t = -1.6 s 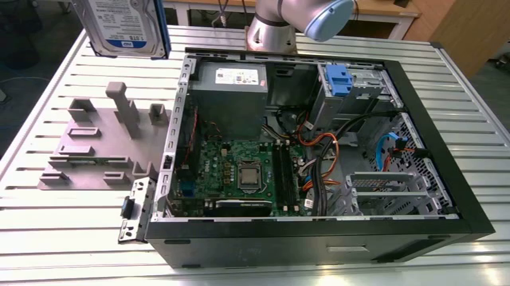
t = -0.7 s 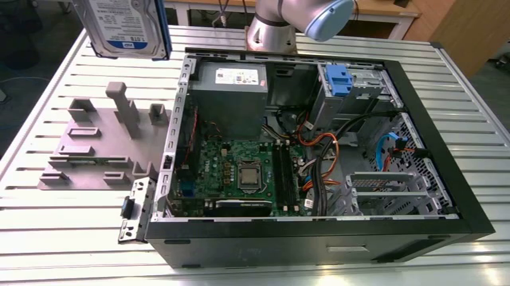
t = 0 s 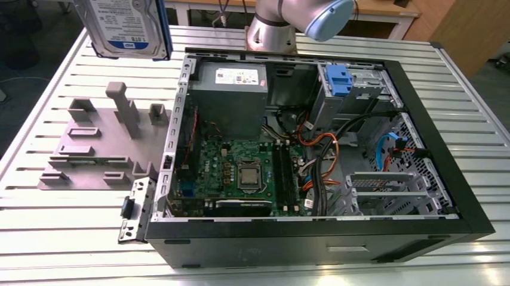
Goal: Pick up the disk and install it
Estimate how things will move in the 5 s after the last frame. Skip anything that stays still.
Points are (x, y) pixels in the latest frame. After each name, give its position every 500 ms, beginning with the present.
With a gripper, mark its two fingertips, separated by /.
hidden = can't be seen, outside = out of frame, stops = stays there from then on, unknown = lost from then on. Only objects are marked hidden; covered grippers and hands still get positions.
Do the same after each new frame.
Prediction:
hard disk in blue caddy: (123, 10) (124, 10) (125, 11) (125, 12) (128, 12) (133, 13) (138, 13) (139, 15) (139, 16) (142, 18) (150, 18)

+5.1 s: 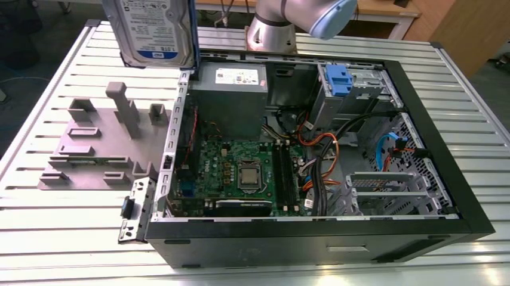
hard disk in blue caddy: (151, 18) (162, 19) (172, 19) (181, 19) (188, 19) (190, 19) (192, 19) (192, 19) (200, 19) (207, 19) (215, 20)

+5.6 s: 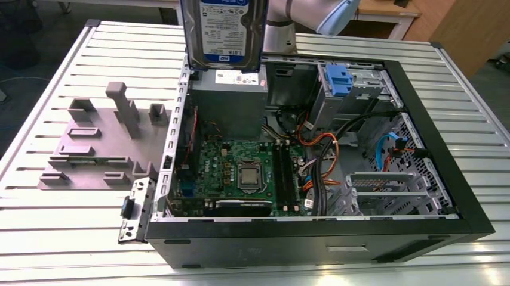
hard disk in blue caddy: (224, 20) (224, 24) (224, 28) (225, 33) (232, 36) (244, 37) (252, 37) (252, 40) (254, 42) (264, 45) (270, 45)
gripper: outside outside/(199, 2) outside/(198, 8) (200, 2)/(197, 14) (206, 5)/(204, 17) (222, 7)/(221, 19) (228, 8)/(227, 19) (228, 9)/(227, 21) (229, 13)/(228, 25) (237, 15)/(237, 27) (245, 16)/(245, 28)

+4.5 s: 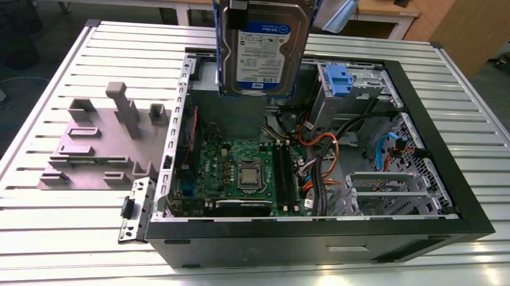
hard disk in blue caddy: (264, 45) (270, 45) (271, 45) (271, 45) (271, 46) (272, 48) (273, 48) (274, 48) stops
gripper: (237, 15)/(237, 27) (245, 16)/(245, 28) (246, 16)/(246, 28) (246, 16)/(246, 28) (246, 17)/(246, 30) (246, 18)/(246, 31) (246, 18)/(247, 31) (248, 18)/(248, 31) stops

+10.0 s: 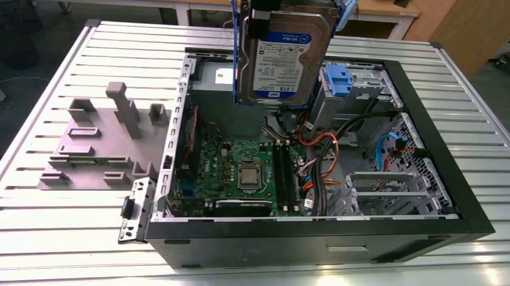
hard disk in blue caddy: (284, 52) (284, 53) (284, 54) (284, 55) (287, 61) (290, 67) (294, 72) (302, 76) (313, 77) (325, 79) (331, 80)
gripper: (257, 23)/(258, 37) (257, 24)/(258, 37) (257, 24)/(258, 37) (258, 25)/(258, 38) (258, 30)/(259, 44) (259, 36)/(259, 50) (262, 43)/(263, 58) (280, 47)/(282, 63) (296, 50)/(299, 65) (303, 51)/(307, 66) (303, 51)/(307, 66)

